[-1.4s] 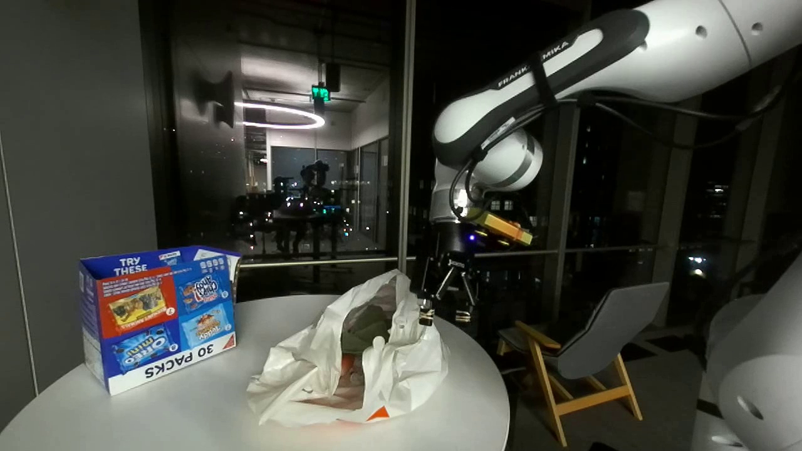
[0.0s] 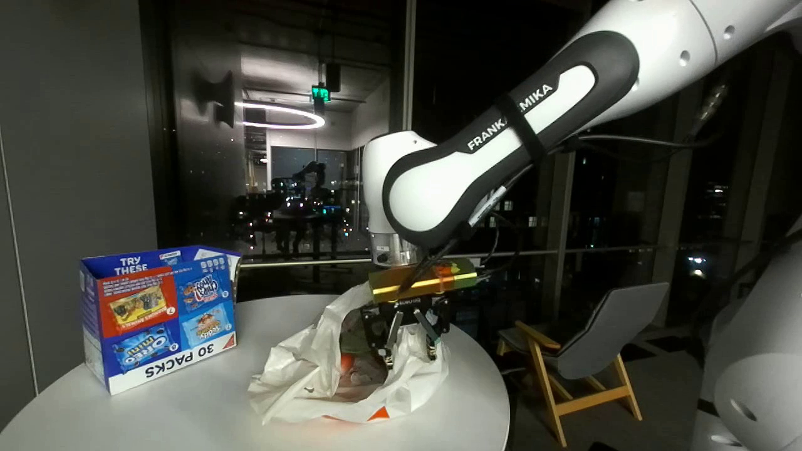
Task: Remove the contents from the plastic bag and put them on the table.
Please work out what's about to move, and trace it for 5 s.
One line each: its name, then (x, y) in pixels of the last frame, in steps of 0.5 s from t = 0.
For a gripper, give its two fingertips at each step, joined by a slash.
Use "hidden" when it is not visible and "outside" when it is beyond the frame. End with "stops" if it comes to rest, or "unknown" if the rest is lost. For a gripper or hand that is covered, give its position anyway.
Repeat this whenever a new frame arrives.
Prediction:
white plastic bag: (353, 363) (354, 361) (361, 362) (373, 364) (377, 371) (377, 370) (377, 370) (377, 370) (377, 370) (377, 368) (376, 363)
gripper: (430, 354)/(391, 363) (422, 352)/(412, 355) (437, 361)/(432, 363) (460, 345)/(456, 347) (453, 344)/(443, 349) (434, 321)/(401, 334) (411, 342)/(375, 359) (415, 340)/(386, 360) (420, 327)/(394, 352) (413, 327)/(391, 354) (398, 316)/(384, 345)

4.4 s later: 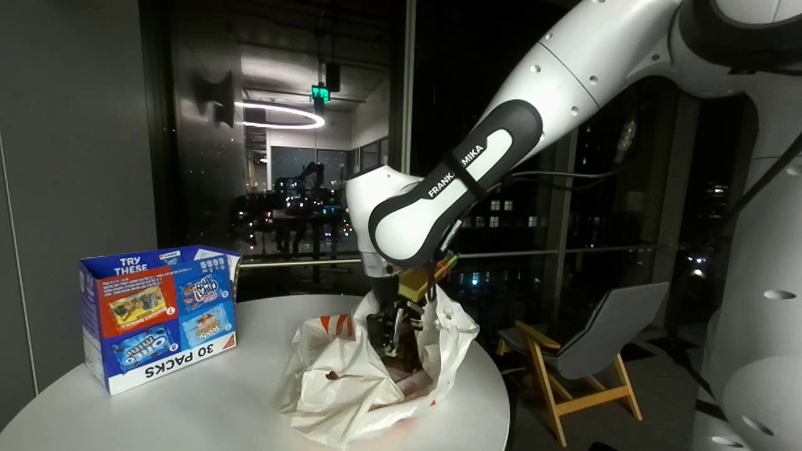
red fruit with green leaves: (372, 352) (372, 352) (370, 351) (369, 354) (367, 359) (365, 367) (366, 365) (380, 331) (378, 306) (324, 319) (270, 333)
gripper: (417, 328)/(393, 355) (401, 317)/(385, 345) (370, 323)/(361, 349) (365, 347)/(361, 370) (358, 363)/(359, 380) (361, 371)/(361, 377) (371, 371)/(371, 373) (395, 333)/(395, 334) (398, 287)/(399, 289) (357, 254)/(359, 258) (258, 283)/(259, 290)

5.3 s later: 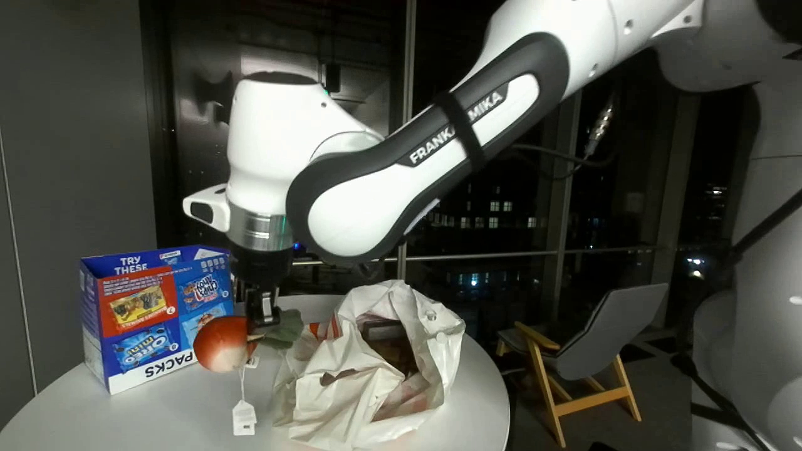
red fruit with green leaves: (241, 341) (237, 389) (233, 437) stops
brown plush moose: (378, 355) (378, 355) (378, 355) (378, 355) (378, 355) (378, 355) (378, 355) (378, 355) (376, 356) (369, 358) (361, 358)
gripper: (252, 329)/(254, 336) (230, 336)/(237, 362) (286, 294)/(288, 326) (378, 275)/(374, 299) (422, 315)/(418, 335) (422, 333)/(427, 351) (403, 327)/(411, 344) (403, 327)/(410, 344) (389, 339)/(400, 357) (385, 341)/(400, 359) (371, 335)/(385, 356)

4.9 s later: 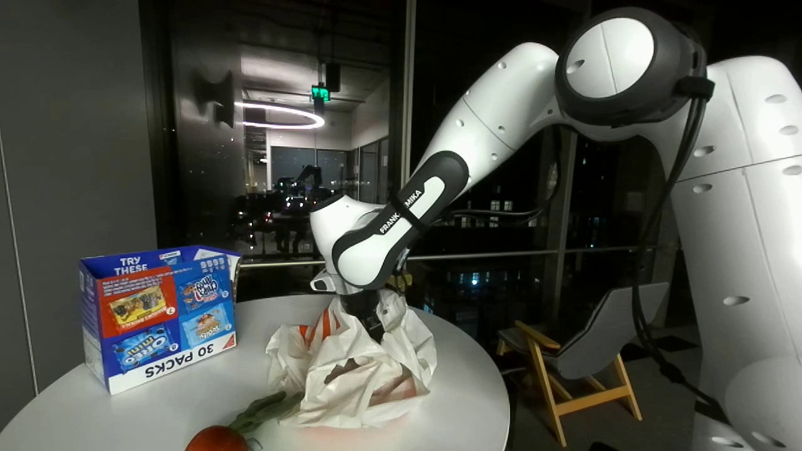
white plastic bag: (357, 362) (355, 363) (355, 363) (355, 363) (357, 363) (358, 361) (359, 359) (362, 357) (364, 344) (360, 332) (359, 334)
brown plush moose: (361, 358) (360, 359) (358, 360) (359, 359) (360, 357) (362, 349) (364, 340) (371, 330) (375, 312) (358, 299) (348, 295)
gripper: (371, 334)/(385, 356) (376, 341)/(390, 363) (373, 344)/(382, 359) (375, 347)/(377, 351) (379, 344)/(381, 347) (381, 320)/(383, 323) (370, 314)/(373, 317) (387, 322)/(391, 322) (406, 298)/(412, 297) (381, 293)/(384, 294) (359, 297)/(360, 300)

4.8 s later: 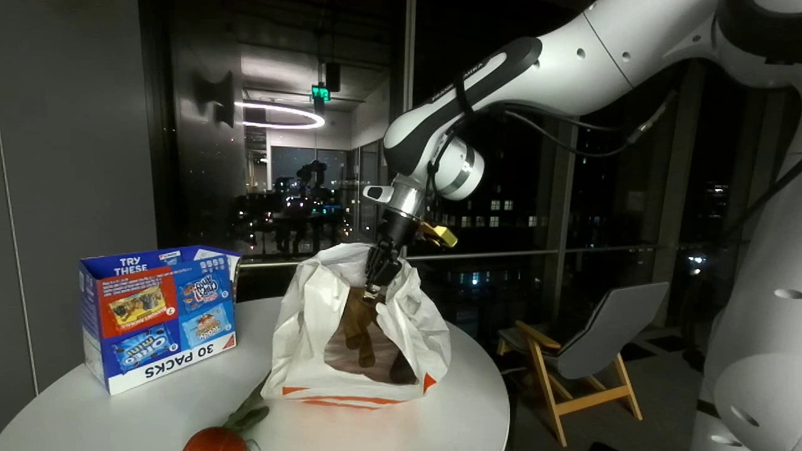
white plastic bag: (357, 335) (361, 333) (365, 331) (385, 352) (429, 388) (418, 391) (410, 382) (400, 382) (390, 382) (399, 377) (403, 377)
brown plush moose: (345, 299) (352, 289) (360, 278) (390, 283) (437, 336) (422, 341) (414, 314) (368, 290) (322, 266) (259, 233) (226, 300)
black rectangular block: (403, 367) (403, 366) (402, 365) (416, 362) (437, 378) (434, 380) (436, 378) hidden hidden hidden hidden
gripper: (367, 298)/(368, 301) (365, 292)/(365, 295) (393, 262)/(394, 266) (417, 263)/(420, 267) (460, 315)/(465, 318) (448, 326)/(454, 325) (454, 287)/(460, 284) (434, 240)/(441, 240) (355, 249)/(359, 252) (293, 217)/(295, 222) (257, 272)/(260, 278)

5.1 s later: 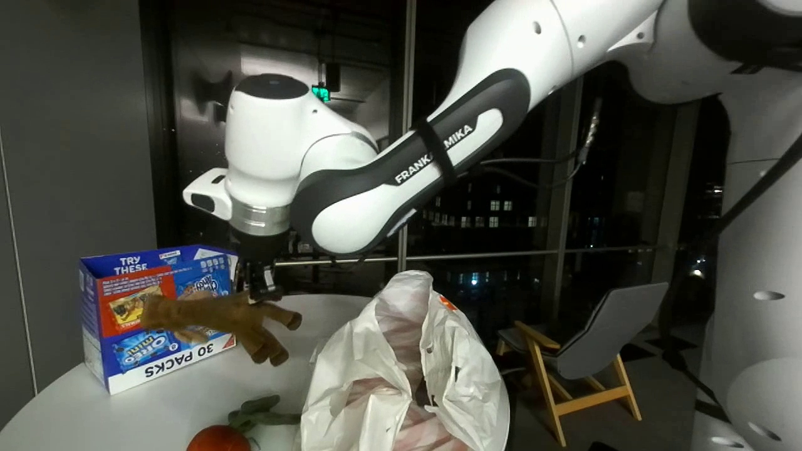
brown plush moose: (218, 319) (210, 375) (205, 408) stops
gripper: (251, 290)/(255, 298) (244, 293)/(258, 320) (320, 257)/(334, 283) (376, 258)/(397, 275) (399, 271)/(422, 283) (399, 288)/(427, 303) (419, 321)/(459, 341) (391, 352)/(427, 374) (378, 373)/(402, 391) (376, 379)/(395, 400) (408, 363)/(429, 384)

